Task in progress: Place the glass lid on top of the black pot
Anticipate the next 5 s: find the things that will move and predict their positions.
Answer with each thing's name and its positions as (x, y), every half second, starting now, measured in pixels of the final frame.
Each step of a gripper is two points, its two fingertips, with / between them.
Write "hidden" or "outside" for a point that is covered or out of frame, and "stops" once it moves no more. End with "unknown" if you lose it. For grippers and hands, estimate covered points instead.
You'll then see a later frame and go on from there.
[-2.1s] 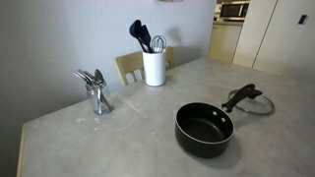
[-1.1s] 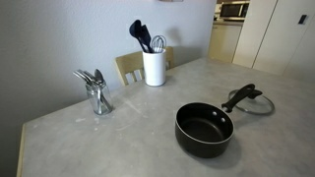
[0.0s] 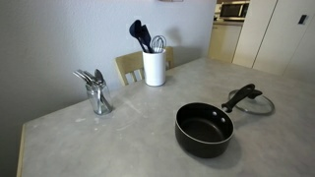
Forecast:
gripper: outside outside outside outside outside outside (307, 40)/(304, 47) (305, 45)/(306, 52) (299, 53)/(310, 61) (295, 53)/(307, 61) (286, 65)/(296, 75)

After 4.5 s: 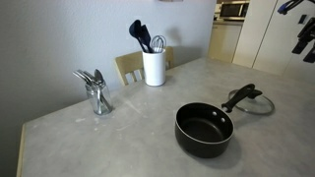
glass lid: (251, 102) (251, 102) (251, 102) (251, 102) (251, 102) (251, 102) (251, 102) (250, 101) (249, 99) (249, 90) (247, 75)
gripper: (296, 53)/(308, 61) (287, 63)/(296, 74) (272, 73)/(283, 85) (266, 73)/(277, 84) (257, 81)/(264, 92) (252, 83)/(255, 93) (251, 90)/(255, 100) (250, 93)/(252, 100) (249, 94)/(250, 98) (250, 83)/(251, 88) (247, 62)/(247, 67)

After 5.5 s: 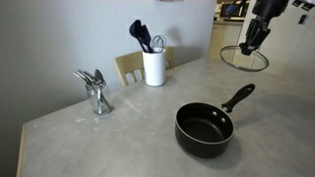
glass lid: (245, 58) (243, 59) (233, 60) (216, 73) (200, 87) (201, 96) (204, 105) (208, 114) (208, 120) stops
gripper: (245, 50)/(246, 54) (246, 51)/(247, 55) (232, 51)/(235, 56) (213, 63)/(214, 69) (199, 77)/(199, 84) (195, 76)/(195, 83) (203, 91)/(203, 98) (206, 102)/(206, 109) (208, 108)/(209, 116) (204, 107)/(204, 115) (205, 108)/(206, 117)

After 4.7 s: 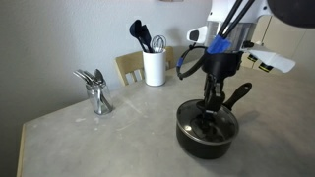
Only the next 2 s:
gripper: (205, 108)/(206, 117) (206, 109)/(207, 118) (207, 109)/(209, 120) (212, 92)/(217, 111) (229, 76)/(239, 93)

